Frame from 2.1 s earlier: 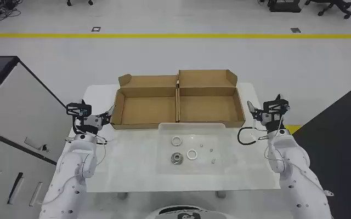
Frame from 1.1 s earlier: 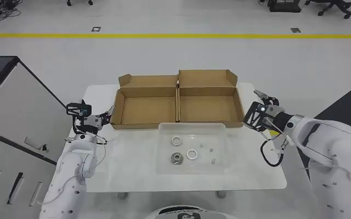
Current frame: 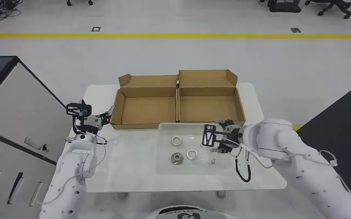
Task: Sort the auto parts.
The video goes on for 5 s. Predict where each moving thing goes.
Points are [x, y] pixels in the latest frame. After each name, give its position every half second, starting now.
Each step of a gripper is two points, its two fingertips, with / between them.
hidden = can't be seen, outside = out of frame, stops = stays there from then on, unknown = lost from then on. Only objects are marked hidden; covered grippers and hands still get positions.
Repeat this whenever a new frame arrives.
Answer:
robot's right gripper: [214, 153]/[219, 118] [216, 159]/[217, 125] [216, 159]/[216, 125] [216, 164]/[214, 130] [217, 163]/[213, 133] [214, 159]/[212, 143] [213, 159]/[211, 144] [215, 161]/[213, 147] [214, 161]/[213, 149] [214, 161]/[213, 153] [212, 157]/[212, 157]

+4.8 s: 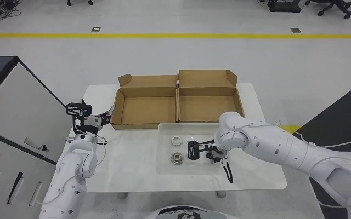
silver hex bolt: [212, 161] [208, 155] [205, 142] [201, 125] [197, 119] [193, 117] [199, 115] [235, 113] [247, 111] [233, 109] [230, 99]
robot's right gripper: [213, 158]/[212, 158] [209, 151]/[209, 151] [208, 148]/[208, 148] [204, 121]/[204, 120] [194, 114]/[194, 114] [193, 113]/[193, 113] [195, 111]/[195, 111] [222, 108]/[221, 108] [292, 108]/[290, 108] [224, 106]/[223, 106] [248, 97]/[247, 97]

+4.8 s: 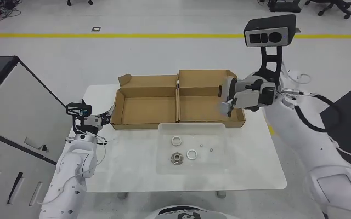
silver hex bolt: [225, 108] [237, 87] [234, 76] [236, 80] [264, 80] [264, 80] [258, 73] [247, 58] [233, 40] [228, 54] [225, 69]
robot's right gripper: [222, 102]/[221, 102] [269, 82]/[267, 82] [215, 74]/[214, 74] [230, 81]/[229, 81] [256, 81]/[255, 81] [256, 80]/[255, 81] [249, 76]/[248, 76] [247, 55]/[246, 55] [236, 41]/[237, 40] [231, 46]/[231, 46] [228, 67]/[228, 67]

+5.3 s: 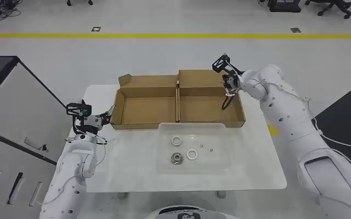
silver hex bolt: [224, 83] [223, 95] [223, 105] [224, 108] [225, 107] [225, 107] hidden hidden hidden hidden hidden
robot's right gripper: [225, 80]/[225, 80] [222, 97]/[222, 97] [223, 105]/[223, 105] [223, 107]/[224, 107] [218, 106]/[228, 97] [209, 100]/[228, 80] [202, 119]/[217, 91] [199, 137]/[208, 108] [199, 141]/[208, 110] [203, 155]/[210, 123] [205, 158]/[208, 131]

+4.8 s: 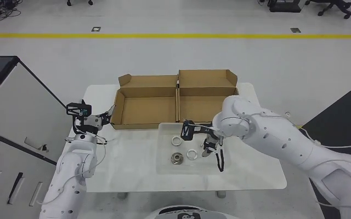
small silver nut: [201, 146] hidden hidden [201, 146] [201, 146] [199, 146] [197, 144] [197, 142] [203, 135] [218, 122] [245, 108]
robot's right gripper: [204, 158]/[209, 127] [204, 155]/[207, 135] [202, 151]/[204, 137] [201, 149]/[203, 138] [201, 148]/[203, 139] [202, 144]/[202, 144] [198, 144]/[198, 144] [198, 139]/[198, 139] [199, 136]/[199, 136] [197, 125]/[197, 124] [239, 108]/[238, 108]

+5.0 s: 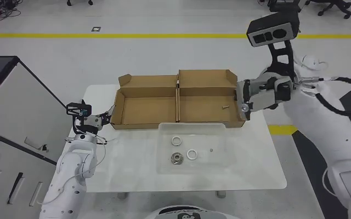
small silver nut: [245, 108] [253, 98] [228, 94] [225, 89] [234, 84] [233, 81] [231, 78] [246, 77] [253, 74] [234, 64] [214, 53]
robot's right gripper: [239, 108]/[238, 108] [269, 96]/[268, 96] [216, 94]/[216, 94] [220, 94]/[219, 94] [245, 80]/[244, 80] [248, 76]/[247, 76] [226, 81]/[225, 81] [250, 79]/[249, 80] [250, 79]/[249, 80] [232, 59]/[232, 59] [213, 54]/[213, 54]

